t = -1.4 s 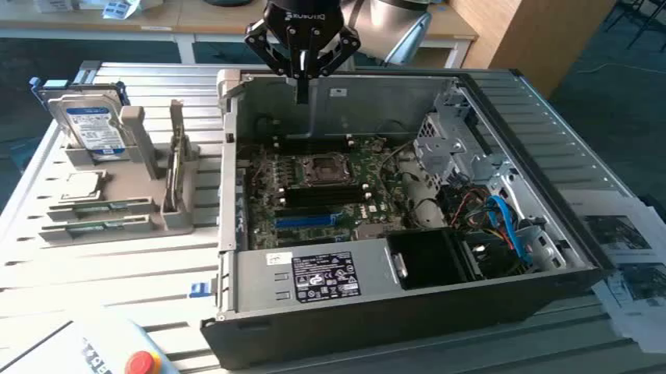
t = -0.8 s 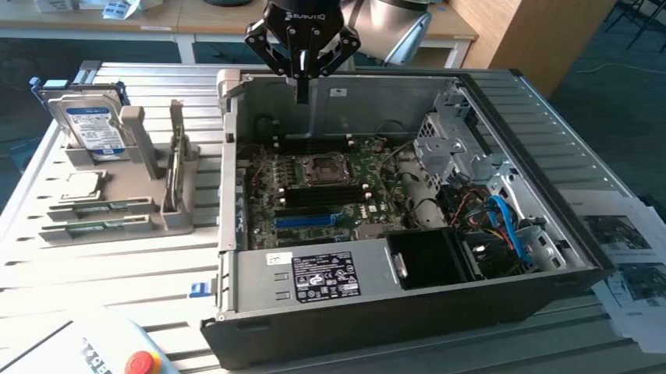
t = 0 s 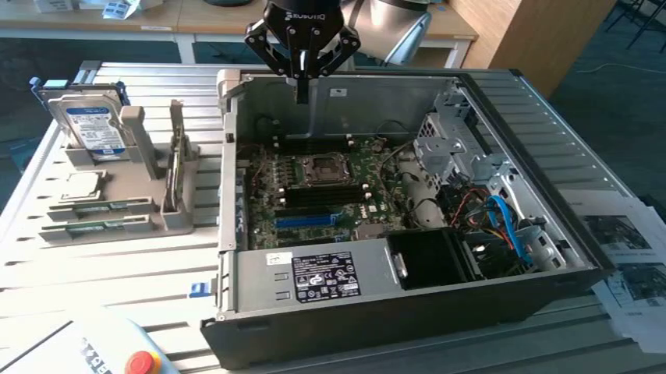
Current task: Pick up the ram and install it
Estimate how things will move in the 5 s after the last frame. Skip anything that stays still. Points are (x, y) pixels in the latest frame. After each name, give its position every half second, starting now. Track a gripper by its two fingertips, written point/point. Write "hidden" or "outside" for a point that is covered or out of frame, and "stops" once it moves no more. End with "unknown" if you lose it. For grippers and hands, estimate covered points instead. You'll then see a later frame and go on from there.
gripper: (300, 100)/(300, 100) (300, 100)/(300, 100) (298, 100)/(298, 100) (291, 100)/(291, 100) (283, 100)/(283, 100) (276, 100)/(276, 100) (269, 99)/(269, 99) (264, 100)/(264, 100) (261, 100)/(261, 100) (257, 100)/(257, 100) (252, 99)/(252, 99)

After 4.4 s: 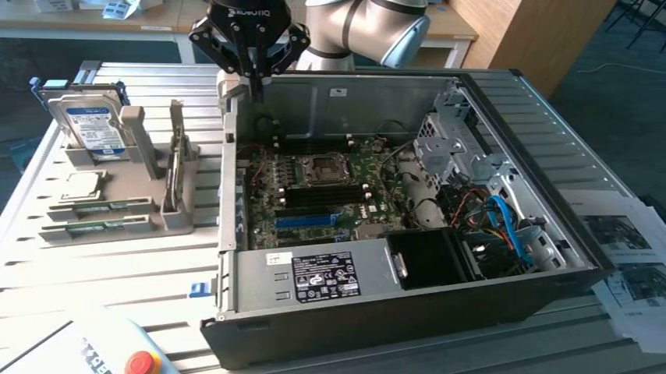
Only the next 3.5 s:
gripper: (258, 100)/(257, 100) (253, 100)/(253, 100) (247, 99)/(247, 99) (241, 99)/(241, 99) (234, 99)/(234, 99) (226, 99)/(226, 99) (218, 99)/(218, 99) (207, 98)/(207, 98)

